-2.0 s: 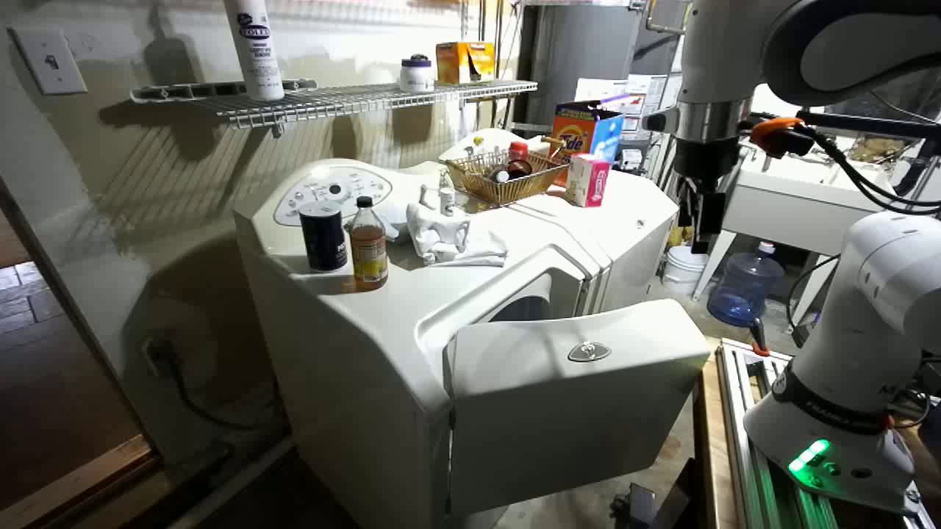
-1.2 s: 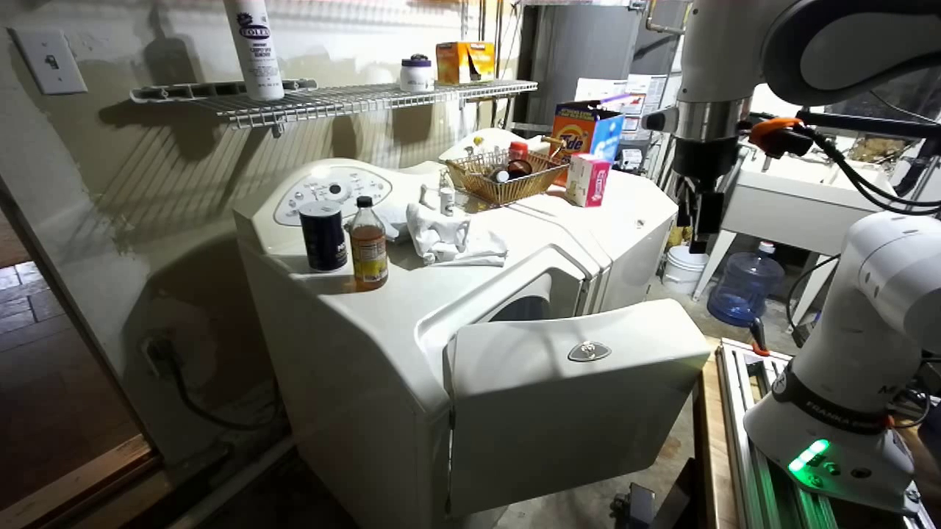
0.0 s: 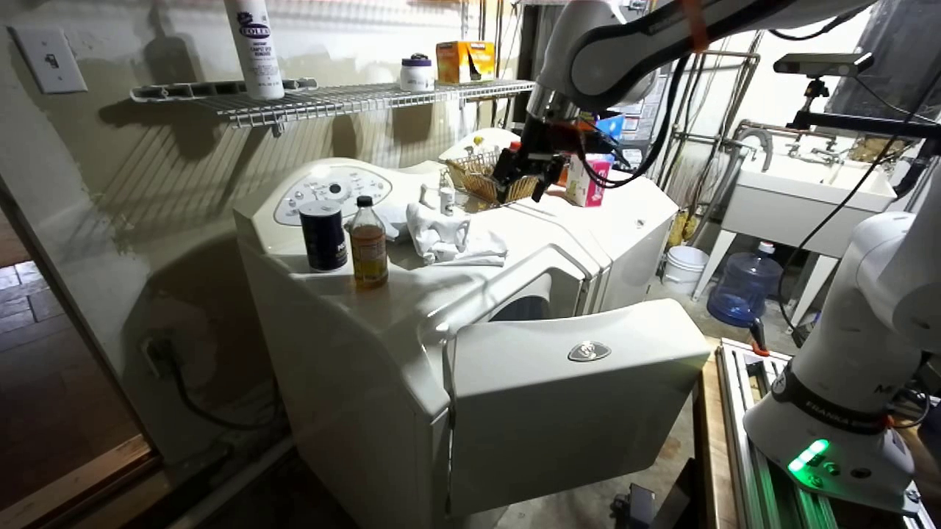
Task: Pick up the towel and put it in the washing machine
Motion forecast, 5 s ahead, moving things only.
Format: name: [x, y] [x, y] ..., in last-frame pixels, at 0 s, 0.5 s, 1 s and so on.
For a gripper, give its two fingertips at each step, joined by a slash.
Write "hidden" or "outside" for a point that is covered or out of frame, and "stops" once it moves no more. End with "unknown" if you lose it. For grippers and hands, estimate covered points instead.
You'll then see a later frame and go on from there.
white towel: [448, 237] [448, 237] [448, 237] [448, 237] [448, 237] [451, 239] [459, 241] [472, 243] stops
gripper: [535, 200]/[503, 202] [513, 199]/[479, 197] [514, 198]/[479, 196] [498, 200]/[461, 198] [461, 211]/[424, 212] [448, 214]/[413, 217] [462, 221]/[429, 229] [482, 224]/[451, 231] [481, 237]/[449, 240] [482, 247]/[450, 249] [472, 246]/[456, 247]

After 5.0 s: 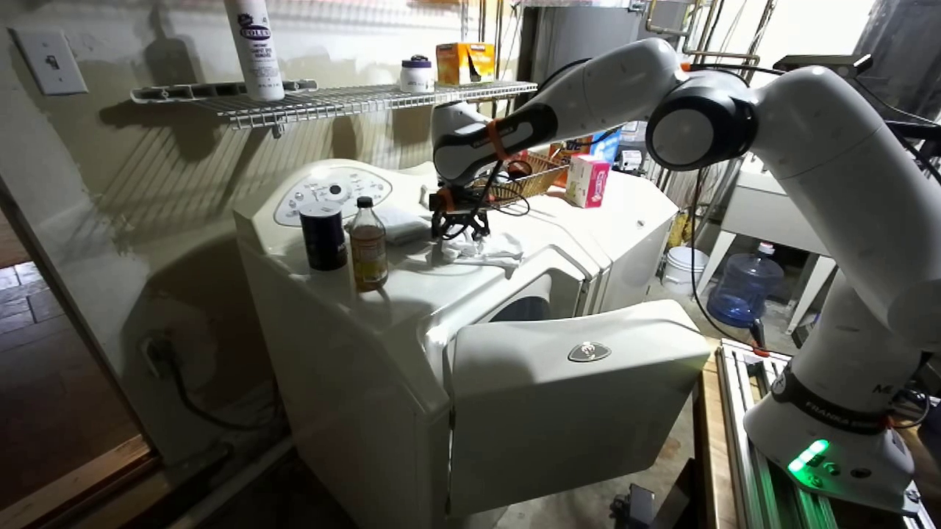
white towel: [475, 248] [470, 248] [470, 246] [492, 242] [514, 242] [543, 270] [566, 293] [570, 300] [573, 308] [572, 325] [572, 334]
gripper: [472, 246]/[456, 247] [462, 247]/[459, 247] [460, 236]/[460, 236] [481, 217]/[481, 217] [515, 228]/[515, 228] [532, 258]/[532, 258] [562, 285]/[562, 285] [563, 290]/[563, 290] [573, 316]/[573, 316] [565, 334]/[565, 334] [563, 339]/[563, 339]

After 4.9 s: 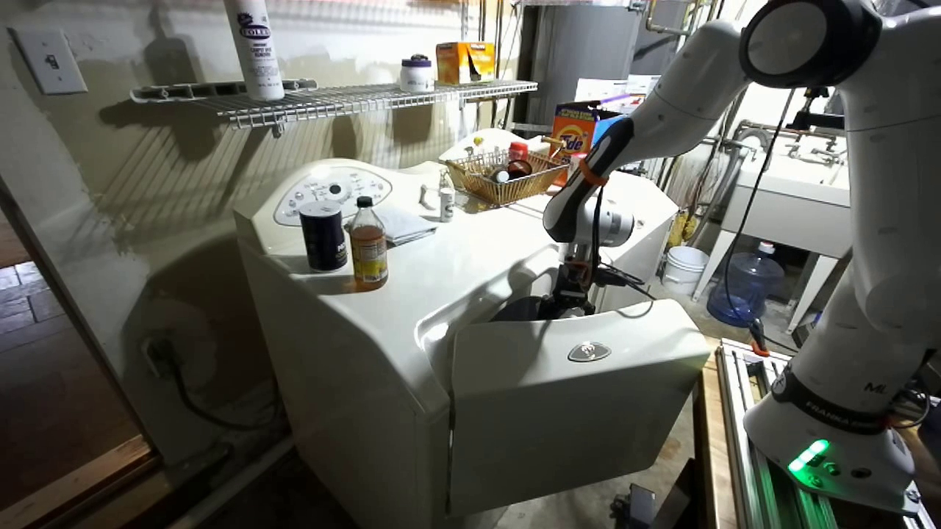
gripper: [563, 338]/[563, 338] [560, 347]/[560, 347] [552, 357]/[552, 357] [546, 367]/[546, 367] [534, 374]/[534, 374] [534, 375]/[534, 375] [527, 378]/[527, 378] [520, 384]/[520, 384] [499, 385]/[499, 385] [479, 377]/[479, 377] [476, 373]/[476, 373]

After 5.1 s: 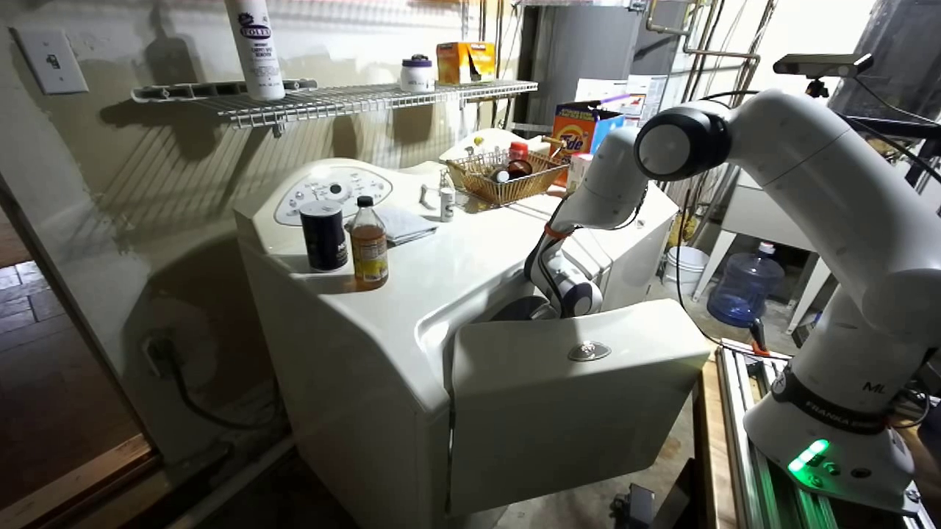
gripper: [476, 373]/[476, 373] [476, 374]/[476, 374] [467, 369]/[467, 369] [458, 361]/[458, 361] [455, 360]/[455, 360] [455, 360]/[455, 360] [452, 357]/[452, 357] [450, 354]/[450, 354] [450, 355]/[449, 351] [456, 359]/[452, 349] [459, 359]/[454, 348]

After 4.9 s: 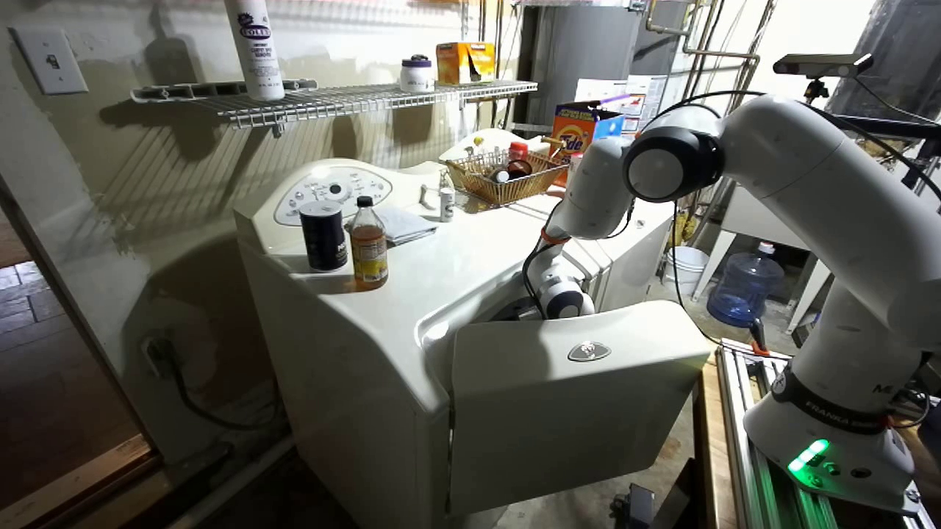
gripper: [459, 359]/[454, 348] [463, 364]/[459, 352] [475, 377]/[476, 361] [498, 389]/[496, 370] [522, 396]/[519, 378] [532, 398]/[521, 381] [534, 398]/[516, 381] [535, 380]/[514, 367] [545, 357]/[523, 354] [550, 319]/[528, 326] [546, 288]/[525, 299]

